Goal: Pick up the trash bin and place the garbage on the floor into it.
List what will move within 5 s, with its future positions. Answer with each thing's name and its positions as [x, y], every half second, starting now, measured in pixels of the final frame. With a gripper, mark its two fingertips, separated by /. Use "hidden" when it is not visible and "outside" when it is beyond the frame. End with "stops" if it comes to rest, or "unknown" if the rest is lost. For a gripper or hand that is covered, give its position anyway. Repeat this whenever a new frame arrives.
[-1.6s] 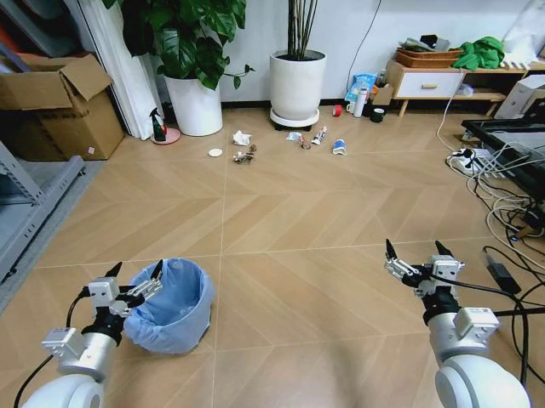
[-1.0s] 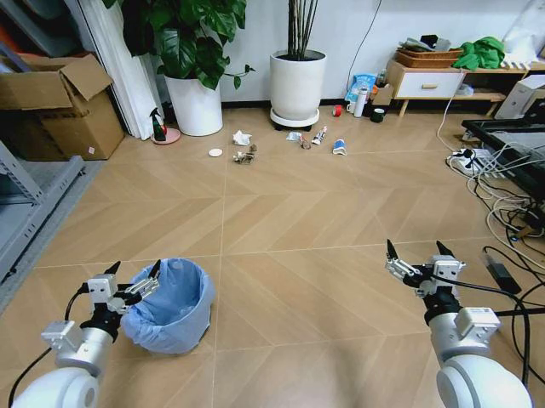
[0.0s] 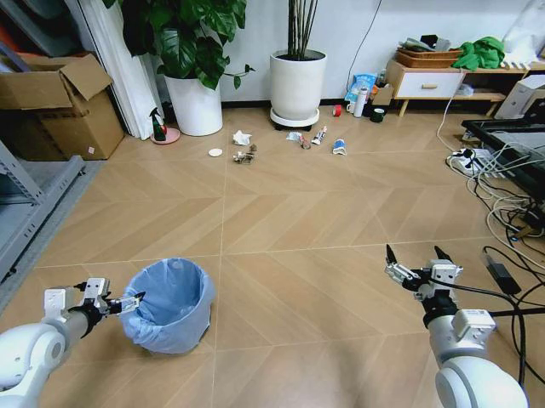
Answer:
trash bin with blue liner: [168, 306] [168, 306] [168, 306] [168, 306] [168, 306] [168, 306] [162, 287] [153, 256] [156, 255] [159, 258] [161, 262]
crumpled brown and white paper: [245, 156] [245, 156] [245, 156] [245, 156] [245, 156] [245, 156] [245, 156] [245, 156] [246, 157] [252, 168] [263, 185]
white round cup lid: [215, 152] [215, 152] [215, 152] [215, 152] [215, 152] [215, 152] [215, 152] [215, 152] [216, 154] [221, 164] [228, 179]
crumpled white paper: [242, 138] [242, 138] [242, 138] [242, 138] [242, 138] [242, 138] [242, 138] [242, 138] [242, 139] [248, 148] [257, 162]
robot's left gripper: [112, 295]/[143, 295] [112, 298]/[143, 296] [117, 297]/[147, 294] [123, 296]/[152, 294] [131, 297]/[149, 295] [141, 295]/[142, 295] [136, 281]/[136, 281] [118, 253]/[118, 253] [122, 248]/[122, 248] [123, 252]/[123, 252] [129, 258]/[129, 258]
robot's right gripper: [432, 247]/[390, 247] [428, 251]/[387, 251] [423, 251]/[384, 252] [420, 251]/[381, 252] [419, 251]/[380, 251] [420, 249]/[381, 250] [422, 247]/[383, 247] [419, 240]/[380, 241] stops

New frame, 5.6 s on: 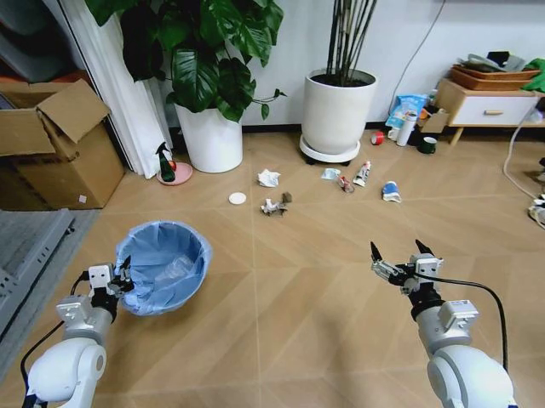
trash bin with blue liner: [163, 267] [164, 267] [165, 266] [163, 269] [161, 269] [159, 269] [158, 269] [158, 269] [159, 269] [163, 273] [166, 282]
crumpled brown and white paper: [276, 205] [294, 229] [295, 270] [297, 288] [297, 288] [297, 288] [298, 287] [298, 283] [287, 261] [234, 225] [171, 229]
white round cup lid: [238, 198] [250, 219] [245, 256] [243, 274] stops
crumpled white paper: [268, 178] [284, 196] [284, 227] [282, 241] stops
robot's left gripper: [130, 260]/[130, 260] [131, 259]/[131, 259] [131, 260]/[131, 260] [130, 261]/[130, 261] [126, 262]/[126, 262] [124, 262]/[124, 262] [125, 262]/[125, 262] [125, 262]/[125, 262] [125, 263]/[125, 263] [131, 264]/[131, 264] [135, 272]/[135, 272]
robot's right gripper: [413, 241]/[374, 244] [414, 242]/[375, 245] [413, 243]/[375, 246] [405, 248]/[368, 250] [357, 254]/[328, 257] [323, 268]/[299, 269] [316, 282]/[296, 281] [310, 284]/[303, 284] [305, 252]/[305, 252] [244, 204]/[244, 204] [180, 217]/[180, 218]

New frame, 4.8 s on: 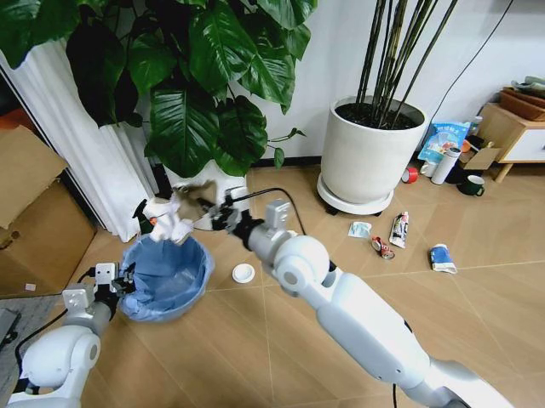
trash bin with blue liner: [166, 278] [166, 287] [165, 286] [163, 284] [160, 285] [163, 285] [163, 285] [163, 285] [163, 285] [159, 287] [157, 284]
crumpled brown and white paper: [180, 211] [158, 256] [165, 270] [173, 284] [172, 289] [175, 290] [175, 290] [175, 290] [175, 291] [171, 293] [169, 289]
white round cup lid: [244, 273] hidden hidden [244, 273] [244, 273] [243, 274] [243, 283] [243, 293] [243, 305] [242, 313] [242, 313]
crumpled white paper: [283, 240] [283, 240] [283, 240] [283, 240] [283, 240] [283, 241] [283, 248] [284, 256] [285, 265] [285, 271] [285, 271]
robot's left gripper: [134, 266]/[134, 266] [136, 272]/[136, 272] [136, 272]/[136, 272] [132, 273]/[132, 273] [127, 275]/[127, 275] [130, 275]/[130, 275] [130, 275]/[130, 275] [131, 275]/[131, 275] [131, 275]/[131, 275] [124, 280]/[124, 280] [122, 274]/[122, 274]
robot's right gripper: [199, 200]/[199, 201] [175, 239]/[173, 239] [187, 237]/[168, 248] [256, 217]/[227, 228] [315, 236]/[287, 242] [328, 241]/[300, 247] [324, 244]/[296, 250] [323, 244]/[295, 251] [322, 245]/[294, 252] [312, 260]/[288, 271] [266, 282]/[246, 299]

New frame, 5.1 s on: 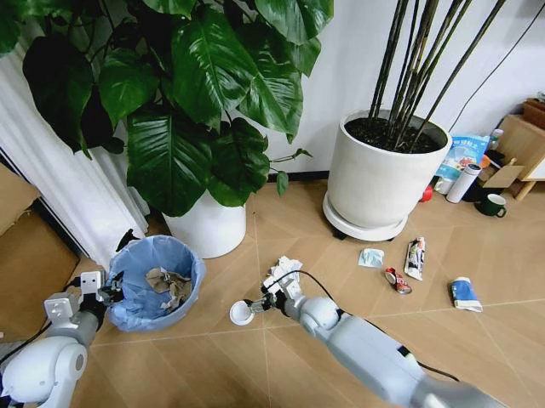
trash bin with blue liner: [157, 283] [160, 281] [162, 279] [162, 278] [162, 277] [162, 280] [167, 290] [178, 286] [185, 279] [182, 278] [178, 277]
crumpled brown and white paper: [169, 288] [173, 285] [175, 283] [175, 282] [175, 282] [176, 285] [181, 294] [192, 290] [199, 283] [196, 284] [191, 284]
white round cup lid: [242, 313] [243, 313] [245, 312] [246, 309] [248, 302] [250, 282] [246, 242] [214, 239] [181, 257] [189, 264] [191, 264]
robot's left gripper: [122, 274]/[123, 274] [126, 272]/[126, 272] [128, 271]/[128, 271] [129, 269]/[129, 269] [129, 269]/[129, 269] [128, 274]/[129, 274] [137, 279]/[137, 279] [152, 274]/[152, 274] [158, 266]/[159, 266] [155, 266]/[155, 266] [148, 266]/[148, 266]
robot's right gripper: [264, 283]/[244, 299] [264, 293]/[246, 310] [259, 291]/[242, 305] [259, 294]/[247, 305] [255, 298]/[252, 300] [256, 270]/[256, 270] [256, 233]/[256, 233] [214, 217]/[214, 217] [190, 248]/[189, 249] [199, 240]/[182, 250] [266, 229]/[240, 240]

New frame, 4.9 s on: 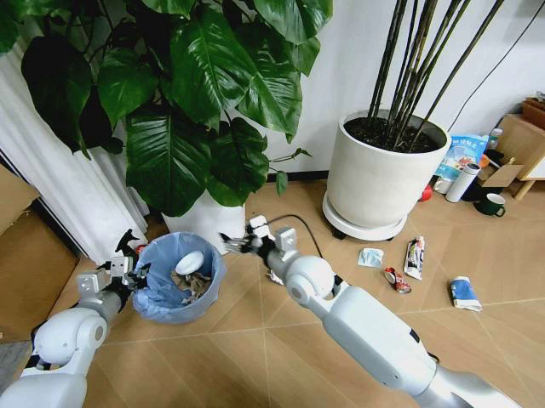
trash bin with blue liner: [179, 277] [177, 277] [176, 278] [177, 279] [177, 278] [176, 278] [175, 284] [178, 288] [187, 284] [187, 282] [187, 279]
white round cup lid: [190, 263] [196, 268] [198, 271] [200, 272] [200, 271] [199, 271] [198, 277] [202, 281] [210, 278] hidden hidden
crumpled white paper: [285, 271] [285, 271] [286, 271] [287, 271] [287, 271] [287, 268] [285, 253] [258, 232] [223, 218] [208, 247] [193, 277]
robot's left gripper: [149, 266]/[149, 266] [147, 266]/[147, 266] [146, 267]/[146, 267] [147, 268]/[147, 268] [148, 267]/[148, 267] [146, 267]/[146, 267] [144, 272]/[144, 272] [148, 278]/[148, 278] [161, 271]/[161, 271] [164, 267]/[164, 267] [162, 266]/[162, 266]
robot's right gripper: [251, 223]/[224, 234] [294, 250]/[271, 257] [293, 260]/[272, 267] [291, 267]/[273, 272] [288, 271]/[280, 272] [286, 272]/[285, 272] [288, 259]/[288, 259] [257, 236]/[257, 236] [210, 222]/[210, 222] [186, 254]/[186, 254] [185, 259]/[172, 267]

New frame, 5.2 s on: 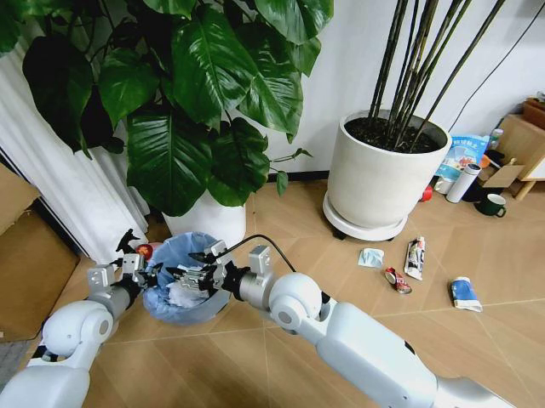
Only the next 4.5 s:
trash bin with blue liner: [187, 278] [187, 279] [187, 281] [190, 282] [192, 284] [193, 284] [194, 285] stops
crumpled brown and white paper: [201, 285] [201, 286] [201, 288] [204, 289] [206, 290] [207, 291] [208, 292] stops
robot's right gripper: [189, 256]/[170, 269] [232, 229]/[204, 244] [310, 237]/[284, 246] [345, 246]/[318, 252] [348, 252]/[321, 259] [352, 256]/[325, 262] [353, 256]/[326, 262] [351, 258]/[325, 264] stops

